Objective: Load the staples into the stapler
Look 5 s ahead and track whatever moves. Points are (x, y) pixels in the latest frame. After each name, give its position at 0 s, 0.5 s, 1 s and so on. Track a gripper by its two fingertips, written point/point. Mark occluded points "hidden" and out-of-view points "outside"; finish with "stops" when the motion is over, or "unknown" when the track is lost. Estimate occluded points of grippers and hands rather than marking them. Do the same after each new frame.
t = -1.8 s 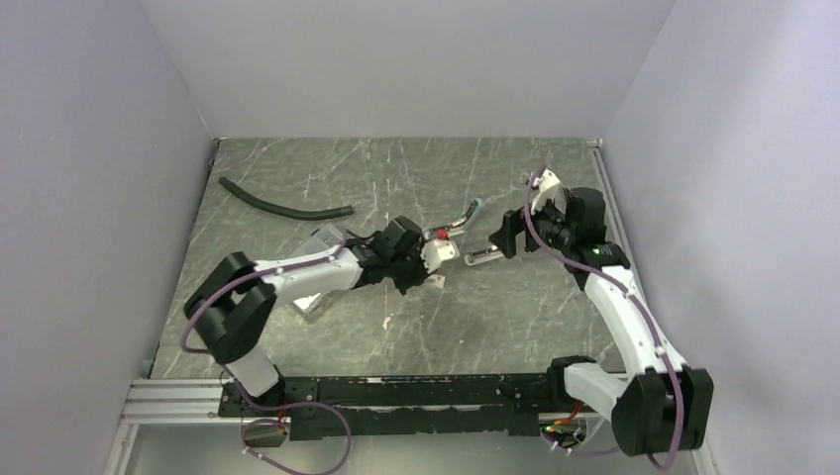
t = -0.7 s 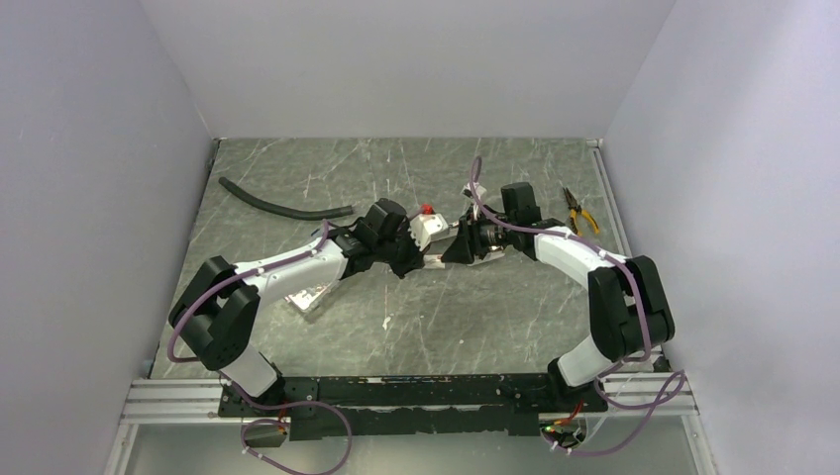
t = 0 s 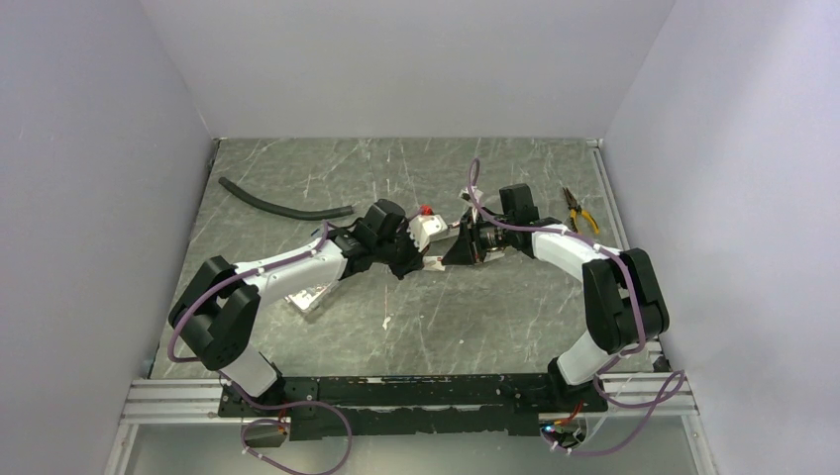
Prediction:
white staple box sleeve: (433, 264) (434, 269) (434, 278) stops
robot's left gripper: (421, 265)/(422, 265) (423, 271)/(423, 271) (422, 279)/(422, 280) (413, 285)/(418, 296) (417, 276)/(423, 298) (425, 282)/(428, 294) (426, 279)/(429, 287) stops
robot's right gripper: (441, 261)/(443, 259) (443, 267)/(445, 265) (445, 277)/(446, 275) (449, 279)/(449, 278) (448, 280)/(451, 277) (446, 279)/(451, 276) (442, 278)/(450, 274) (438, 278)/(444, 276) (440, 278)/(441, 277) (442, 276)/(443, 276) (451, 272)/(451, 272)

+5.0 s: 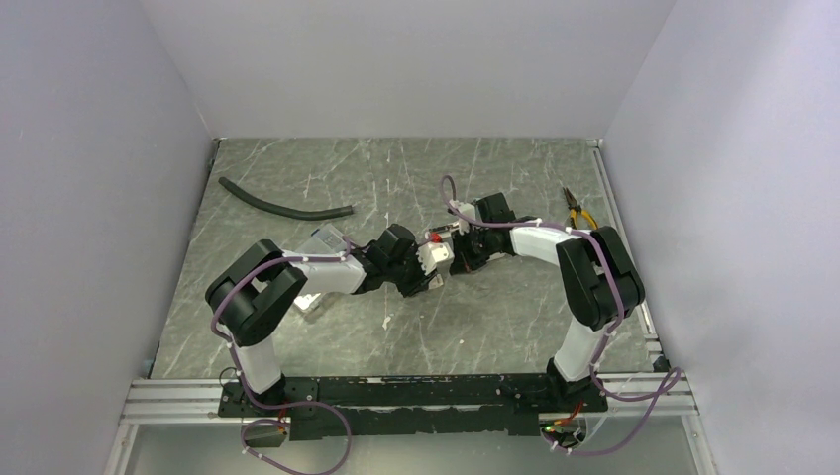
white staple box sleeve: (433, 282) (433, 282) (433, 282) (433, 282) (434, 283) (436, 283) (436, 284) (434, 285) (430, 287) (420, 289) (400, 287)
white staple box tray: hidden hidden hidden hidden hidden hidden (447, 280) (456, 277) (466, 282) (493, 293) (504, 290)
silver staple strip: hidden hidden hidden hidden hidden hidden hidden (458, 277) (469, 281) (496, 292) (508, 290)
robot's left gripper: (423, 280)/(426, 288) (423, 280)/(426, 287) (423, 280)/(426, 288) (423, 280)/(426, 288) (423, 281)/(426, 290) (425, 282)/(428, 290) (428, 281)/(431, 289) (427, 283)/(429, 290) (425, 284)/(428, 293) (416, 286)/(418, 296) (390, 279)/(394, 293)
robot's right gripper: (451, 272)/(451, 272) (439, 281)/(444, 278) (437, 282)/(438, 281) (439, 281)/(439, 281) (441, 282)/(441, 282) (444, 282)/(444, 282) (450, 281)/(450, 281) (469, 274)/(470, 274) (477, 280)/(478, 280) (510, 291)/(510, 290) (521, 291)/(525, 288)

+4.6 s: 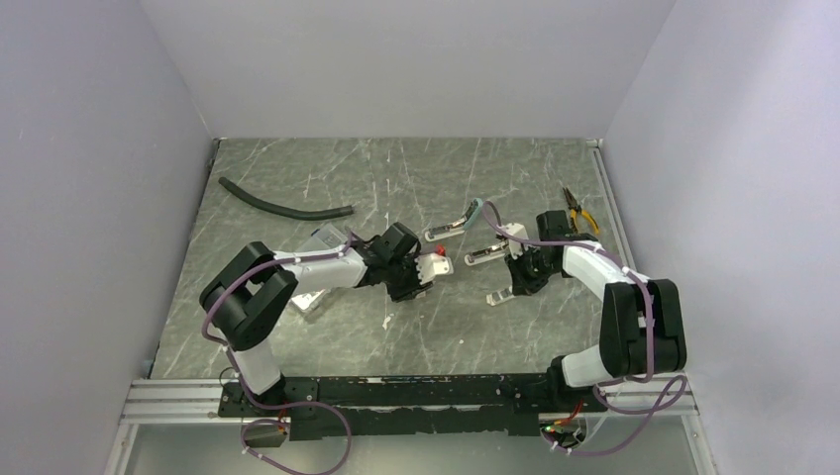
white staple box sleeve: (417, 290) (396, 286) stops
robot's left gripper: (411, 286)/(413, 296) (388, 275)/(392, 293) (383, 262)/(393, 289) (381, 254)/(393, 282) (381, 254)/(393, 281) (382, 253)/(394, 280) (382, 253)/(394, 280) (382, 254)/(394, 280) (382, 254)/(394, 280) (382, 253)/(394, 280) (370, 236)/(389, 263)
robot's right gripper: (515, 292)/(515, 292) (519, 289)/(526, 284) (518, 271)/(525, 267) (507, 281)/(513, 277) (509, 287)/(515, 283) (508, 288)/(516, 283) (508, 289)/(515, 284) (509, 285)/(513, 283) (509, 283)/(510, 282) (502, 283)/(507, 278) (484, 307)/(491, 295)

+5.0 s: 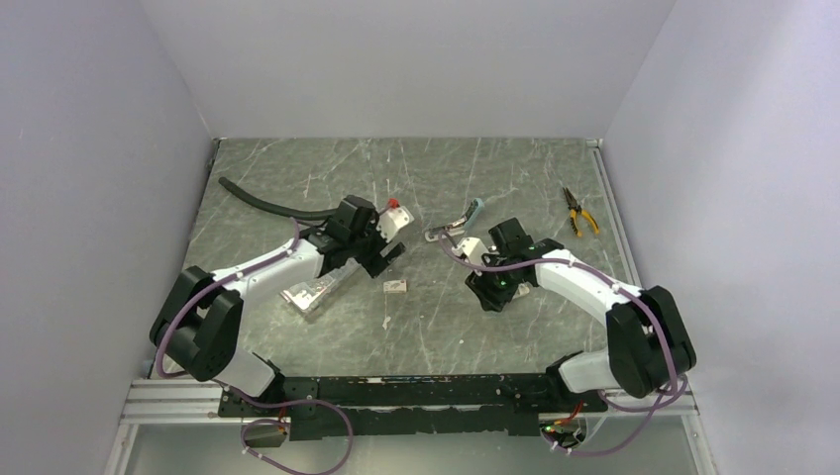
robot's left gripper: (367, 235)/(387, 262) (361, 233)/(383, 258) (361, 233)/(383, 258) (361, 233)/(383, 258) (362, 231)/(384, 256) (395, 235)/(414, 256) (436, 246)/(446, 249) (446, 255)/(454, 253) (451, 255)/(457, 254) stops
robot's right gripper: (484, 308)/(491, 296) (489, 312)/(497, 298) (488, 311)/(495, 300) (490, 313)/(496, 303) (492, 310)/(494, 306) (475, 288)/(477, 284) (458, 261)/(460, 257) stops

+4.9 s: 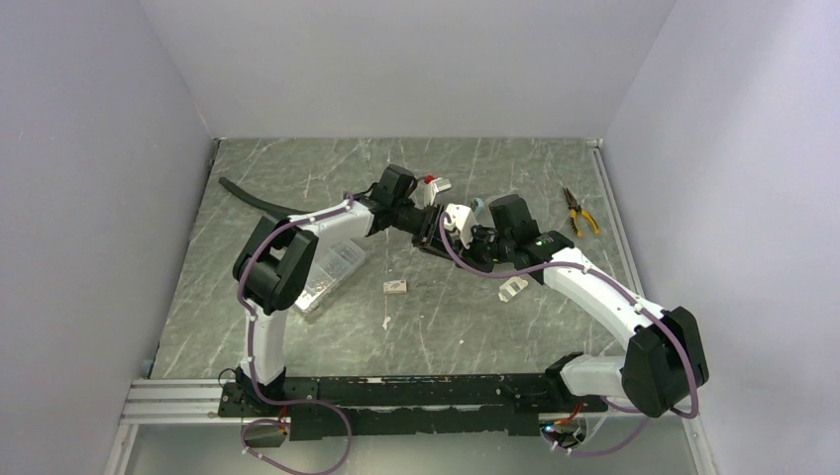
silver staple strip: hidden hidden hidden hidden hidden hidden hidden (454, 280) (445, 280) (430, 272) hidden
robot's left gripper: (455, 258)/(459, 257) (453, 261)/(458, 260) (454, 262)/(457, 261) (454, 262)/(456, 261) (454, 263)/(455, 263) (455, 264)/(455, 264) (455, 265)/(455, 265) (458, 280)/(458, 280) (445, 278)/(449, 281) (420, 262)/(429, 273) (430, 261)/(435, 278)
robot's right gripper: (457, 263)/(459, 259) (457, 265)/(458, 261) (457, 265)/(459, 261) (456, 265)/(458, 261) (457, 266)/(458, 263) (456, 268)/(459, 263) (456, 269)/(461, 260) (468, 259)/(473, 248) (476, 267)/(482, 257) stops

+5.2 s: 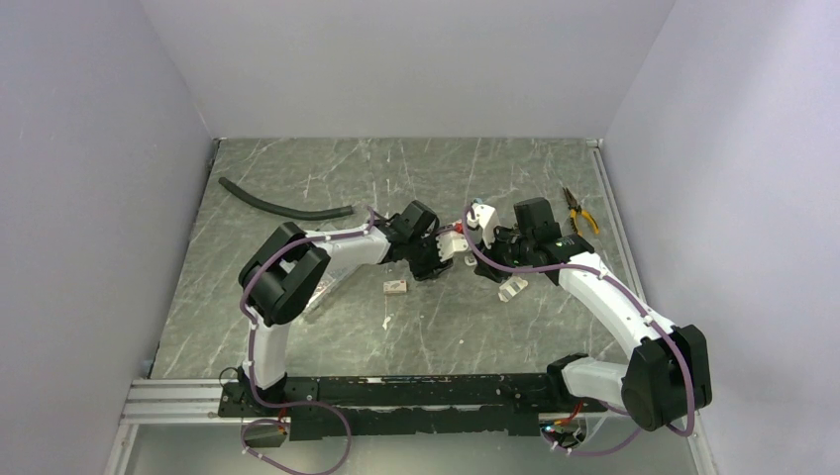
robot's left gripper: (434, 264)/(437, 276) (434, 269)/(435, 272) (440, 234)/(441, 236) (448, 233)/(449, 235) (448, 237)/(449, 239) (449, 236)/(450, 238) (449, 235)/(450, 238) (450, 235)/(451, 238) (447, 233)/(451, 240) (444, 227)/(453, 246) (439, 211)/(445, 237)
robot's right gripper: (476, 271)/(482, 260) (476, 270)/(482, 259) (469, 232)/(477, 225) (453, 231)/(459, 228) (454, 228)/(457, 228) (452, 232)/(455, 232) (450, 233)/(452, 233) (450, 233)/(451, 233) (451, 235)/(451, 235) (455, 237)/(455, 237) (460, 229)/(461, 229)

